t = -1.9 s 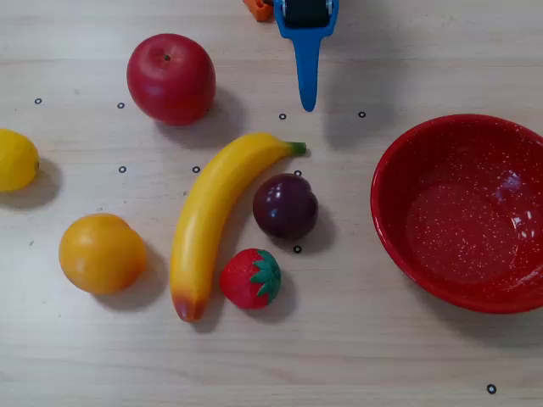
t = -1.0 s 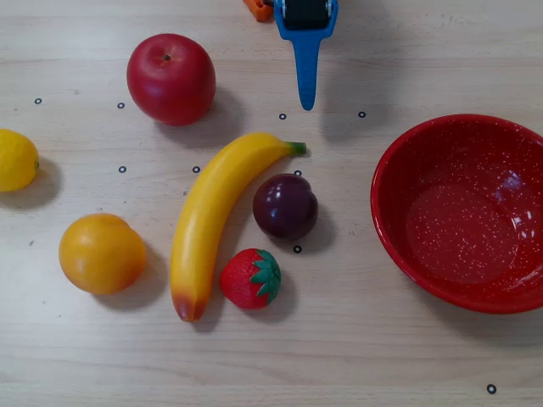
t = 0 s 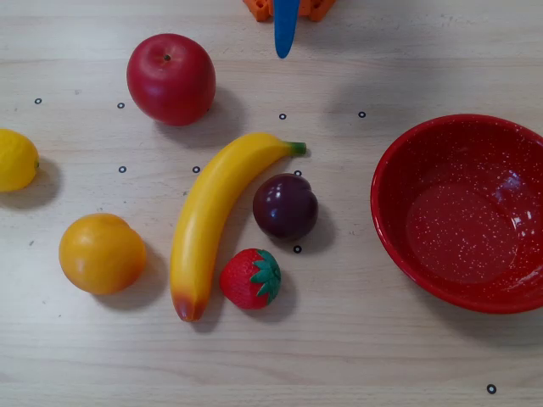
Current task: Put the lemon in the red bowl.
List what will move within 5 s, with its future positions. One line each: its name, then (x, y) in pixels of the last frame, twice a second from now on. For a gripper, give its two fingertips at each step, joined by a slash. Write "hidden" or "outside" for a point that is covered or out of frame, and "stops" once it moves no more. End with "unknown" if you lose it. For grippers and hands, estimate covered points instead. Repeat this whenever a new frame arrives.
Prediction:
blue gripper: (283, 54)/(283, 56) (233, 33)/(232, 33) (163, 24)/(158, 24) (71, 35)/(62, 40) (20, 48)/(9, 69) (8, 62)/(0, 121) (17, 82)/(0, 165) (26, 103)/(0, 188) (29, 120)/(0, 206) (28, 132)/(0, 219) (23, 135)/(0, 217)

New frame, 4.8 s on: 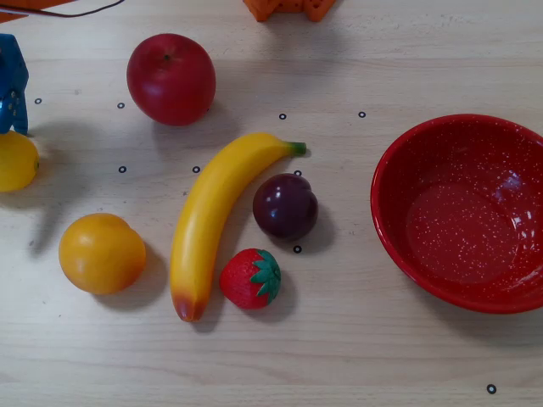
yellow lemon: (5, 161) (5, 162) (4, 158) (2, 153) (5, 154) (5, 157) (3, 154) (1, 154) (4, 156) (38, 141) (125, 91)
blue gripper: (24, 135)/(0, 221) (23, 135)/(0, 210) (22, 136)/(0, 198) (23, 136)/(0, 192) (23, 136)/(0, 205) (20, 137)/(0, 206) (19, 138)/(0, 199) (16, 140)/(0, 195) (18, 140)/(2, 196) (53, 122)/(30, 184) (138, 72)/(123, 139)

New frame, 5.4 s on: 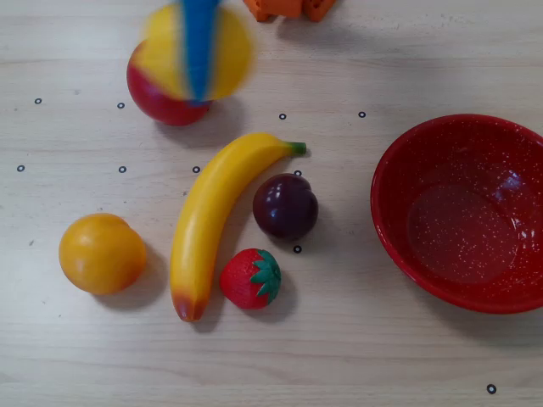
yellow lemon: (194, 51) (416, 48) (458, 129) (465, 181) (456, 185) (452, 186) (452, 184) stops
blue gripper: (206, 32)/(198, 103) (408, 27)/(452, 86) (437, 105)/(490, 172) (429, 126)/(487, 185) (343, 71)/(366, 95) (290, 48)/(291, 53) (286, 76)/(286, 80) (282, 104)/(281, 108) stops

